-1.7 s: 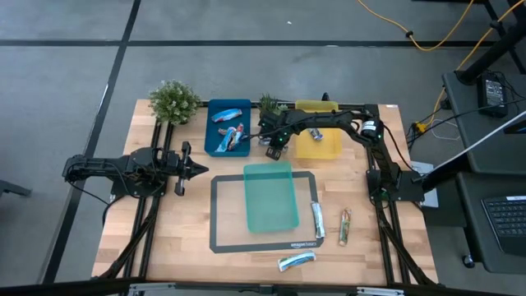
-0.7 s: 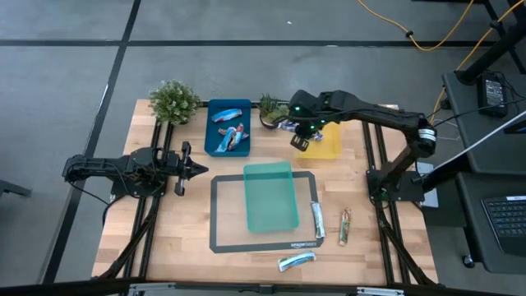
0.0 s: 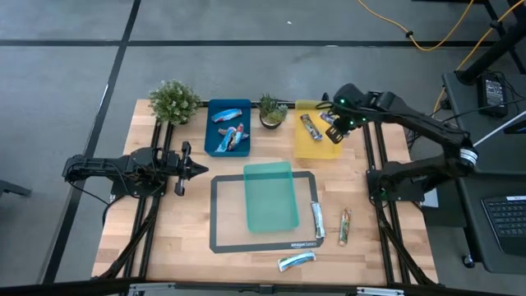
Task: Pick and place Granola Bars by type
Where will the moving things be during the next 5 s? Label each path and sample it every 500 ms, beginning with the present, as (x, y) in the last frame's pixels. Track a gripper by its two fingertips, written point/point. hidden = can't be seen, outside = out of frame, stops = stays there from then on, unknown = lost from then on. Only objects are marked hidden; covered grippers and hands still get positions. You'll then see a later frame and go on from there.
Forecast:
purple and silver granola bar: (334, 124) (323, 132) (315, 139) (314, 144) stops
robot's right gripper: (334, 127)/(335, 126) (324, 142)/(324, 140) (316, 144)/(317, 142) (314, 147)/(315, 146) (313, 148)/(315, 146) (314, 144)/(317, 139) (325, 145)/(329, 140) (339, 170)/(342, 165) (342, 192)/(347, 188) (349, 212)/(355, 209) (342, 224)/(357, 220)

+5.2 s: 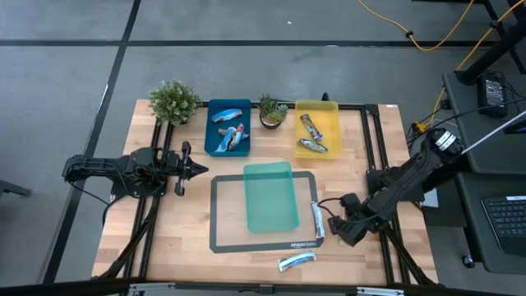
green and silver granola bar: (345, 226) (345, 226) (346, 226) hidden hidden hidden (311, 181) (291, 166) hidden (274, 179) (275, 182)
robot's right gripper: (337, 227)/(355, 222) (338, 226)/(353, 223) (342, 225)/(352, 223) (342, 227)/(346, 225) (344, 217)/(346, 216) (329, 202)/(331, 199) (307, 185)/(308, 183) (289, 171)/(289, 169) (277, 174)/(277, 171) (271, 176)/(272, 174) (271, 181)/(272, 179)

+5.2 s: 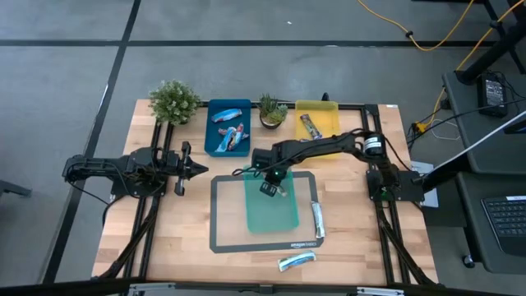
robot's right gripper: (271, 183)/(272, 181) (269, 185)/(273, 178) (273, 183)/(277, 173) (299, 186)/(306, 177) (317, 200)/(325, 192) (323, 207)/(332, 200) (319, 219)/(328, 213) (312, 221)/(324, 213) (313, 218)/(325, 213) (314, 219)/(319, 216) (314, 221)/(317, 219)

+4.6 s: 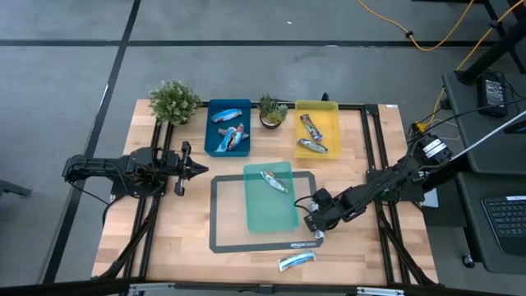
white and silver granola bar: (316, 220) (318, 217) (322, 211) (310, 185) hidden (274, 186) (267, 186) stops
robot's right gripper: (314, 219)/(318, 217) (315, 220)/(317, 219) (318, 209)/(320, 207) (308, 184)/(310, 181) (282, 179)/(283, 176) (273, 194)/(274, 191) (258, 186)/(259, 184) (259, 186)/(260, 183) (260, 187)/(261, 184) (261, 186)/(264, 178) (286, 188)/(286, 178)

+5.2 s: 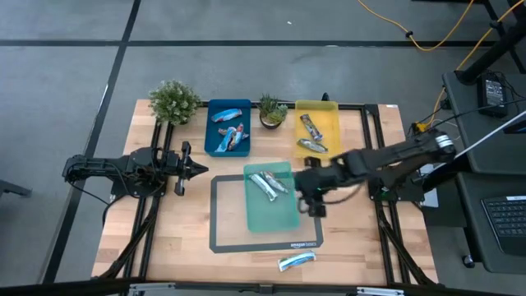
robot's right gripper: (299, 199)/(299, 189) (316, 228)/(311, 217) (311, 242)/(304, 231) (300, 257)/(293, 241) (295, 273)/(292, 257) (294, 271)/(291, 256) (293, 271)/(290, 256) (292, 264)/(291, 258) (293, 250)/(294, 246) (279, 232)/(280, 228) (261, 200)/(262, 197)

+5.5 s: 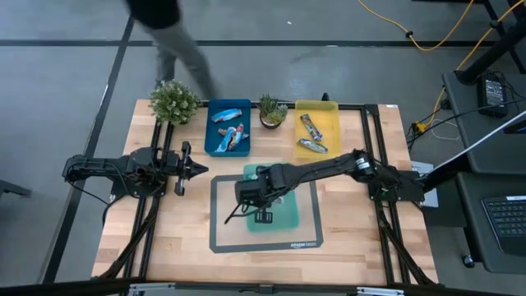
blue and white granola bar: (265, 200) (266, 205) (267, 209) stops
robot's right gripper: (259, 200)/(259, 197) (260, 201)/(261, 199) (262, 209)/(263, 206) (265, 215)/(266, 212) (263, 213)/(264, 210) (256, 191)/(257, 180) (305, 139)/(305, 139) (342, 172)/(342, 172) (330, 171)/(330, 171) stops

